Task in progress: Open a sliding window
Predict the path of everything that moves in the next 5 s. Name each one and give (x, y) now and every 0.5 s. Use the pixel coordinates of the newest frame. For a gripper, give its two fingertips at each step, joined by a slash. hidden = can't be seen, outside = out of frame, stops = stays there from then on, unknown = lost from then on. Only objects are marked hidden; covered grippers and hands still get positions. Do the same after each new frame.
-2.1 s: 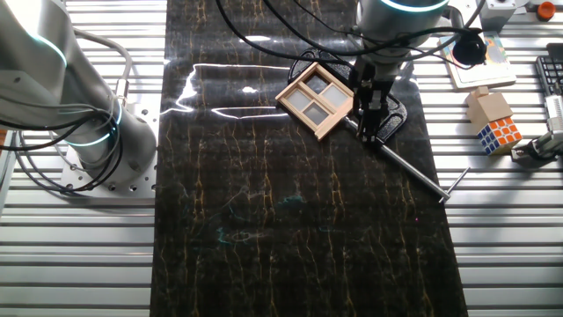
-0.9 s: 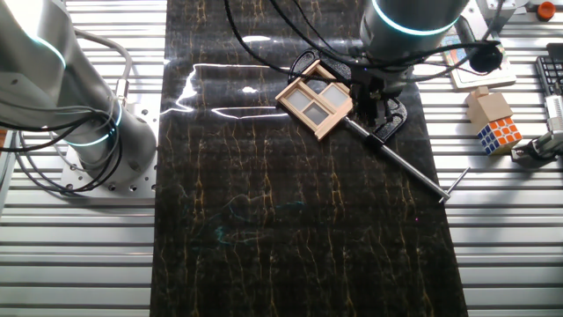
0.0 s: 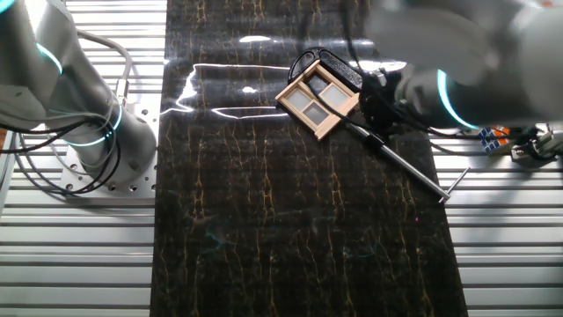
gripper: (359, 112)/(359, 112) (347, 108)/(347, 108) (339, 110)/(339, 110) (335, 111)/(335, 111) (327, 113)/(327, 113) (328, 113)/(328, 113) (327, 113)/(327, 113) (328, 113)/(328, 113) (328, 113)/(328, 113) (324, 113)/(324, 113) (317, 112)/(317, 112)

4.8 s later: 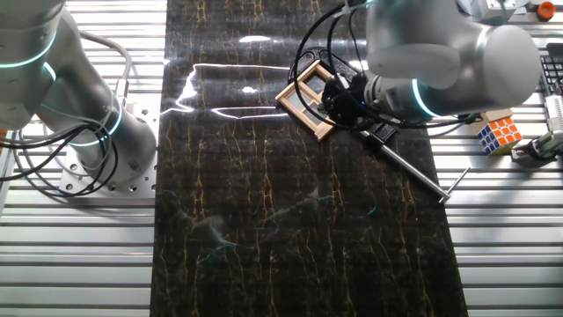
gripper: (320, 113)/(320, 113) (312, 111)/(312, 111) (309, 110)/(309, 110) (307, 110)/(307, 110) (307, 110)/(307, 110) (306, 111)/(306, 111) (305, 111)/(305, 111) (304, 109)/(304, 109) (304, 108)/(304, 108) (303, 107)/(303, 107) (301, 104)/(301, 104)

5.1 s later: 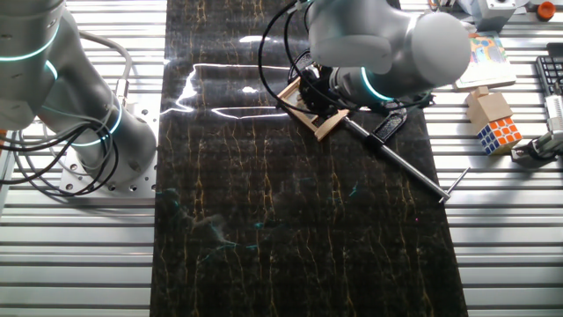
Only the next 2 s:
gripper: (300, 102)/(300, 102) (296, 97)/(296, 97) (292, 87)/(292, 87) (292, 77)/(292, 77) (289, 66)/(289, 66)

